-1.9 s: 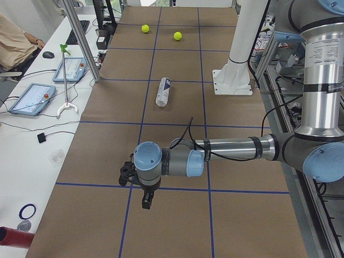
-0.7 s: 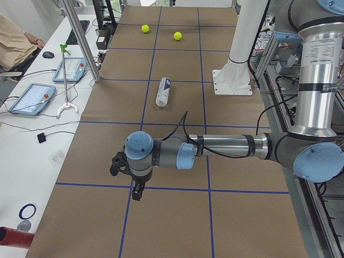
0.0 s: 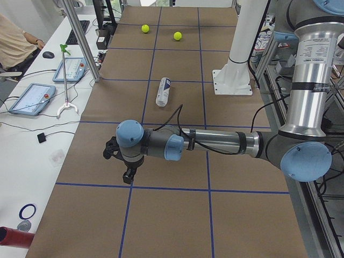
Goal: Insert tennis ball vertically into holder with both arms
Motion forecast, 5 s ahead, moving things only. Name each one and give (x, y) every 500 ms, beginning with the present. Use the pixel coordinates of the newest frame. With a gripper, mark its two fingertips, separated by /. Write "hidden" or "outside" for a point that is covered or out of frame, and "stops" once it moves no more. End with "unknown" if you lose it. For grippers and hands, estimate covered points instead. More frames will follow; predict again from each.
robot's left gripper: (131, 178)/(140, 160) (122, 139)/(136, 128) (116, 104)/(132, 98) (127, 83)/(142, 81) (141, 75)/(155, 74) (152, 76)/(164, 77) (159, 77)/(171, 79) (160, 78)/(172, 80) (159, 78)/(170, 80) (160, 81)/(171, 83) (162, 85)/(174, 86)

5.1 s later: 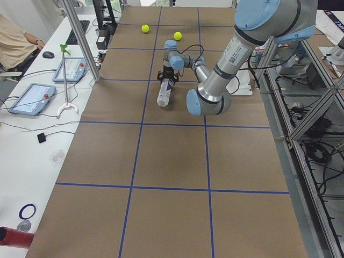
clear tennis ball can: (165, 92) (165, 92) (165, 90) (165, 82) (165, 73) (163, 68) (160, 64) (159, 62) (161, 65) (162, 67) (163, 68)
robot's left gripper: (162, 85)/(174, 86) (162, 85)/(173, 86) (162, 83)/(171, 85) (160, 70)/(170, 72) (160, 57)/(170, 58) (159, 50)/(169, 48) (151, 42)/(161, 39) (153, 51)/(163, 48) (156, 55)/(165, 52) stops

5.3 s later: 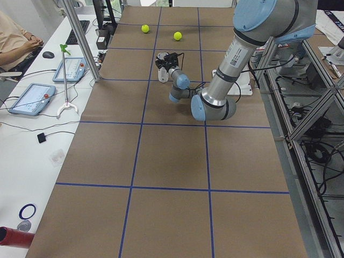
robot's right gripper: (171, 8)/(171, 3) (171, 9)/(171, 4) (171, 9)/(171, 4) (171, 9)/(171, 4) (171, 9)/(171, 4) (170, 13)/(170, 8) (169, 26)/(170, 21) (174, 35)/(175, 30) (178, 38)/(178, 32) (179, 39)/(178, 32) (177, 40)/(176, 36)

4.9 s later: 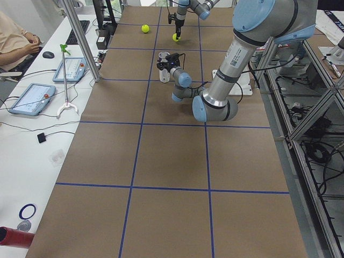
yellow tennis ball: (176, 38) (170, 41) (168, 38) (167, 35) (164, 39) (164, 42) (164, 43) (164, 44) (164, 55) stops
robot's right gripper: (177, 40)/(177, 35) (170, 42)/(171, 39) (165, 41)/(167, 39) (166, 36)/(169, 34) (162, 40)/(166, 37) (162, 44)/(166, 40) (162, 45)/(166, 41) (162, 45)/(166, 41) (162, 44)/(166, 40) (161, 44)/(166, 39) (157, 36)/(159, 30)

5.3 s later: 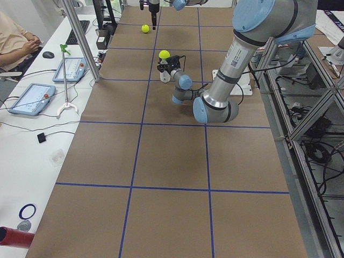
yellow tennis ball: (145, 28) (145, 28) (145, 28) (145, 28) (145, 28) (143, 25) (143, 22) (149, 25) (157, 30) (165, 36) (167, 43)
robot's right gripper: (154, 30)/(154, 23) (147, 29)/(145, 24) (146, 28)/(143, 23) (147, 29)/(144, 23) (148, 31)/(145, 26) (145, 27)/(143, 23) (143, 22)/(143, 19) (148, 24)/(151, 24) (157, 30)/(160, 29) (164, 37)/(167, 34) (166, 44)/(169, 40)

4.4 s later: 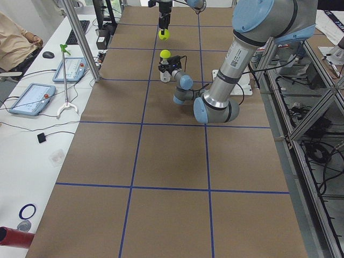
yellow tennis ball: (165, 55) (165, 55) (165, 65) (165, 77) stops
yellow tennis ball: (164, 34) (167, 41) (168, 46) (167, 50) (165, 52) (165, 52) (164, 53) (164, 53) (165, 54) (165, 56) (166, 64)
robot's right gripper: (163, 35)/(166, 33) (166, 42)/(169, 38) (167, 49)/(170, 45) (167, 51)/(169, 46) (164, 53)/(167, 49) (162, 55)/(164, 51) (162, 54)/(165, 50) (163, 53)/(165, 48) (164, 51)/(167, 45) (163, 51)/(166, 45) (165, 54)/(166, 51)

